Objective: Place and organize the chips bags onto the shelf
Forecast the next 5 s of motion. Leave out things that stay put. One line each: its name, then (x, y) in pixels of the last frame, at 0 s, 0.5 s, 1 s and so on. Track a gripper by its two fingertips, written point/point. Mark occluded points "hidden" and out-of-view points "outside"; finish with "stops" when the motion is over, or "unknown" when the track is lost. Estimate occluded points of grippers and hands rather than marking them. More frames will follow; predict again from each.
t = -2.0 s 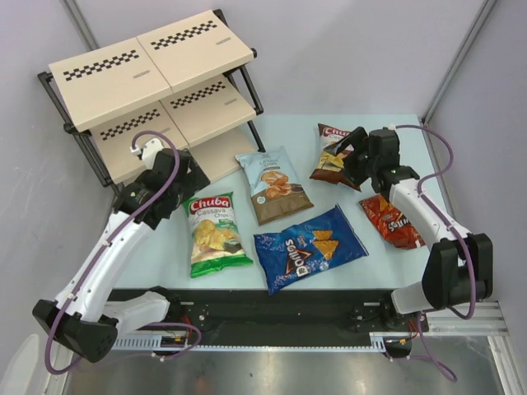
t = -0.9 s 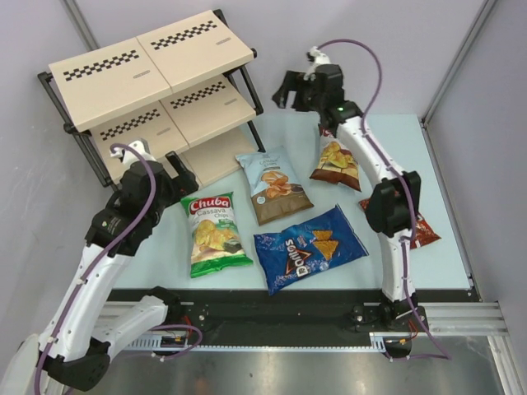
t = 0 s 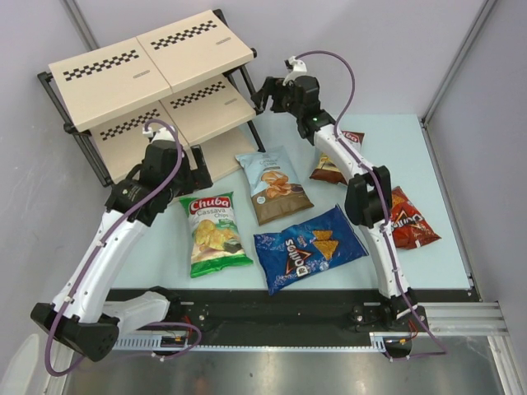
beige three-tier shelf: (158, 105) (157, 105) (164, 106) (195, 108) (224, 106) (252, 105) (261, 105) (265, 104) (267, 103) stops
light blue and brown chips bag: (273, 185) (273, 185) (277, 191) (290, 200) (303, 209) (315, 212) stops
blue Doritos bag: (309, 249) (309, 249) (309, 249) (313, 257) (317, 271) (320, 278) (321, 281) stops
brown Chuba chips bag: (338, 157) (338, 157) (338, 157) (339, 158) (344, 157) (353, 158) (359, 159) stops
robot's left gripper: (176, 182)/(207, 174) (176, 183)/(207, 175) (177, 184)/(208, 177) (175, 177)/(206, 169) (177, 171)/(206, 161) (171, 170)/(200, 159) (170, 168)/(198, 156) (167, 159)/(195, 145) (165, 159)/(193, 146) (179, 160)/(208, 151) (226, 158)/(253, 161)
robot's right gripper: (252, 98)/(272, 97) (249, 97)/(254, 97) (256, 103)/(260, 103) (289, 112)/(293, 113) (316, 123)/(321, 124) (337, 129)/(343, 131) (346, 132)/(351, 134) (347, 134)/(353, 137) (349, 129)/(355, 132) (346, 119)/(362, 128) (360, 123)/(379, 136)

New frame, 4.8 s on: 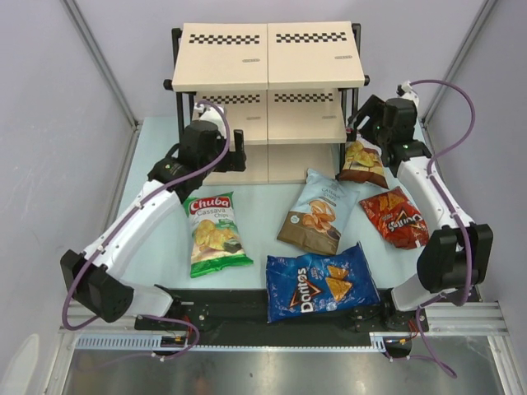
light blue and brown chips bag: (318, 213) (318, 213) (318, 213) (318, 213) (319, 213) (316, 211) (301, 206) (288, 202) (295, 177) (298, 181) (297, 183)
robot's left gripper: (216, 155)/(245, 156) (253, 189)/(277, 195) (283, 212)/(304, 216) (278, 207)/(297, 207) (294, 213)/(309, 212) (310, 226)/(310, 226) (287, 203)/(287, 203) (287, 205)/(287, 205) (297, 170)/(297, 170) (300, 180)/(300, 180) (303, 183)/(303, 183)
robot's right gripper: (351, 119)/(370, 131) (367, 145)/(389, 158) (343, 185)/(365, 192) (331, 188)/(351, 195) (337, 189)/(356, 197) (337, 190)/(356, 199) (331, 184)/(346, 195) (323, 197)/(336, 217) (303, 199)/(317, 222) (300, 187)/(313, 211) (306, 182)/(317, 207)

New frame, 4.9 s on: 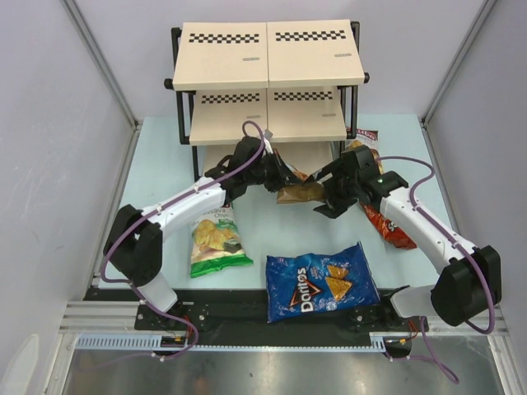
light blue and brown chips bag: (297, 183) (296, 181) (293, 187) (297, 159) (306, 135) (304, 126) (308, 117) (308, 112) stops
robot's left gripper: (302, 182)/(302, 182) (303, 179)/(303, 179) (289, 184)/(301, 173) (232, 169)/(244, 156) (225, 172)/(239, 159) (221, 168)/(235, 156) (218, 168)/(232, 155) (216, 167)/(229, 155) (216, 175)/(228, 161) (251, 201)/(268, 194) (276, 233)/(293, 231)
robot's right gripper: (304, 183)/(315, 208) (308, 180)/(313, 196) (319, 184)/(319, 184) (326, 150)/(326, 150) (336, 106)/(336, 106) (325, 117)/(325, 117) (333, 116)/(333, 116) (328, 119)/(328, 119) (312, 118)/(321, 136) (335, 144)/(350, 159) (345, 169)/(363, 181)

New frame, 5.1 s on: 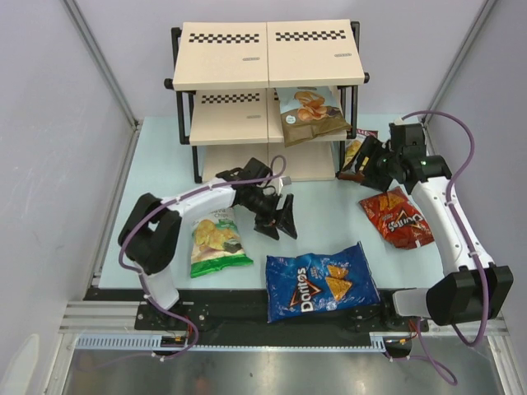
blue Doritos bag: (321, 283) (321, 283) (321, 283) (319, 270) (301, 228) (288, 205) (285, 194) (284, 180) (274, 200) (277, 219) (301, 220)
robot's left gripper: (279, 238)/(296, 237) (282, 252)/(297, 253) (287, 269)/(297, 270) (298, 260)/(298, 260) (277, 209)/(277, 209) (272, 190)/(272, 190) (283, 167)/(283, 167) (280, 153)/(280, 153) (267, 202)/(267, 202) (262, 229)/(267, 224) (301, 226)/(301, 226)
robot's right gripper: (343, 171)/(361, 183) (335, 175)/(352, 186) (339, 179)/(357, 190) (348, 179)/(366, 190) (348, 173)/(365, 185) (341, 170)/(355, 183) (343, 173)/(357, 187) (344, 162)/(356, 177) (337, 168)/(351, 184) (318, 199)/(335, 218) (325, 226)/(339, 251)

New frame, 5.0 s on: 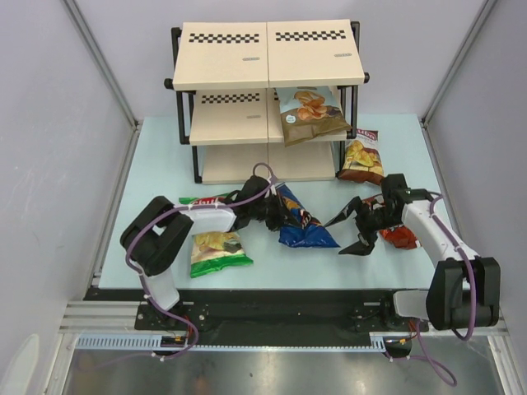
light blue and brown chips bag: (310, 111) (310, 111) (310, 111) (310, 111) (310, 111) (310, 111) (310, 111) (310, 111) (307, 109) (301, 104) (298, 102)
blue Doritos bag: (301, 221) (307, 218) (304, 210) (304, 209) (300, 210) (296, 211) (294, 213) (300, 210) (296, 188) (277, 150) (280, 132)
robot's left gripper: (301, 226)/(301, 226) (308, 224)/(312, 222) (294, 224)/(301, 219) (297, 225)/(297, 225) (308, 227)/(308, 227) (312, 228)/(312, 228) (302, 227)/(307, 223) (249, 203)/(260, 196) (234, 205)/(245, 196) (217, 196)/(228, 185) (214, 196)/(225, 185)
robot's right gripper: (325, 226)/(339, 251) (311, 241)/(324, 266) (314, 223)/(324, 248) (317, 212)/(325, 237) (321, 214)/(329, 238) (315, 207)/(322, 230) (315, 217)/(315, 217) (317, 207)/(317, 207) (299, 159)/(299, 159) (264, 98)/(264, 98) (266, 122)/(266, 122)

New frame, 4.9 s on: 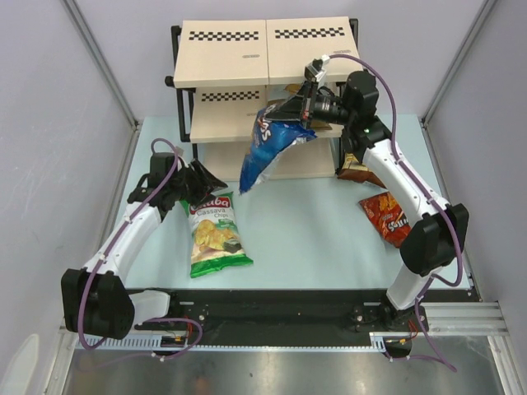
blue Doritos bag: (273, 143) (303, 99) (321, 56) (306, 38) (305, 50) (312, 49) (315, 44) (311, 47) (313, 49) stops
robot's left gripper: (214, 196)/(225, 185) (215, 197)/(225, 186) (215, 191)/(226, 180) (216, 189)/(227, 178) (216, 188)/(227, 177) (217, 186)/(228, 175) (218, 185)/(228, 174) (216, 185)/(228, 174) (201, 181)/(220, 167) (176, 206)/(197, 190) (190, 240)/(207, 222)
robot's right gripper: (265, 117)/(265, 117) (285, 93)/(285, 93) (325, 11)/(325, 11) (326, 10)/(326, 10) (328, 59)/(328, 59) (335, 50)/(335, 50) (325, 50)/(325, 50) (315, 43)/(325, 62) (339, 83)/(354, 101) (339, 137)/(363, 146) (328, 159)/(352, 163)

